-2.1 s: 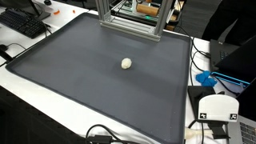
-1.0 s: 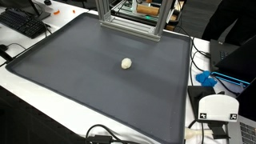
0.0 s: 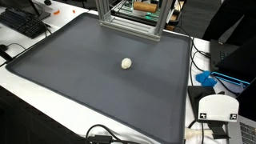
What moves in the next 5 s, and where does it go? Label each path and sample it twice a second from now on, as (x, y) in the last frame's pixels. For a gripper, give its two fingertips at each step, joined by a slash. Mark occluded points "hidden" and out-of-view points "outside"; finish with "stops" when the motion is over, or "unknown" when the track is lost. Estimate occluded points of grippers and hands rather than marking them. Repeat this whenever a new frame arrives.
wooden dough roller: (146, 5) (144, 9) (143, 16) (142, 23) (139, 31) (132, 40) (127, 48) (125, 52) stops
black robot gripper: outside outside outside outside (132, 4)/(152, 6) (125, 15)/(145, 17) (119, 24)/(139, 27) (117, 29)/(136, 32) (117, 32)/(136, 35) (118, 33)/(136, 35) (118, 35)/(136, 37)

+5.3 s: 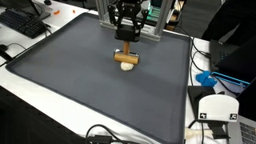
white dough: (127, 65) (127, 66) (128, 67) (129, 69) (130, 71) (130, 72) (130, 73) (129, 75) stops
wooden dough roller: (126, 54) (126, 55) (127, 57) (128, 59) (131, 61) (133, 62) (133, 64) (132, 67) stops
black robot gripper: (118, 36)/(136, 39) (118, 38)/(136, 40) (118, 39)/(137, 42) (119, 41)/(139, 43) (122, 42)/(142, 44) (124, 43)/(144, 45) (123, 45)/(144, 47) (122, 47)/(143, 49) (122, 48)/(143, 50) (123, 46)/(144, 49) (124, 44)/(144, 47)

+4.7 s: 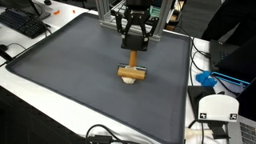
wooden dough roller: (132, 68) (131, 67) (131, 66) (130, 63) (130, 60) (131, 61) (132, 64) (134, 67) (135, 69) (135, 67) (136, 66)
black robot gripper: (124, 45)/(145, 48) (124, 44)/(144, 47) (124, 42)/(143, 45) (123, 40)/(142, 43) (123, 38)/(142, 40) (124, 38)/(143, 41) (125, 41)/(144, 43) (126, 43)/(145, 45) (126, 45)/(147, 47) (127, 44)/(147, 45) (128, 42)/(148, 43)

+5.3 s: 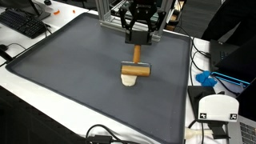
wooden dough roller: (136, 65) (136, 62) (136, 62) (137, 64) (137, 68) (138, 72) (139, 75) (139, 74) (136, 69) (134, 63) (131, 61)
black robot gripper: (128, 40)/(149, 42) (128, 40)/(148, 42) (129, 41)/(148, 42) (129, 43)/(149, 44) (130, 45)/(150, 47) (131, 49)/(151, 50) (131, 51)/(152, 53) (131, 51)/(152, 53) (129, 46)/(149, 48) (127, 42)/(147, 44) (124, 39)/(143, 42)

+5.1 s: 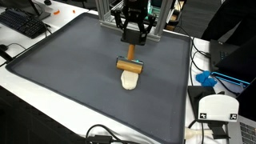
wooden dough roller: (130, 61) (128, 65) (125, 70) (123, 72) (119, 71) (120, 55) (125, 33) (128, 20) (131, 14) (137, 10) (143, 7)
black robot gripper: (124, 39)/(142, 42) (123, 41)/(141, 47) (122, 45)/(139, 51) (120, 47)/(138, 53) (117, 44)/(135, 51) (118, 26)/(137, 32) (122, 7)/(141, 12) outside outside outside outside

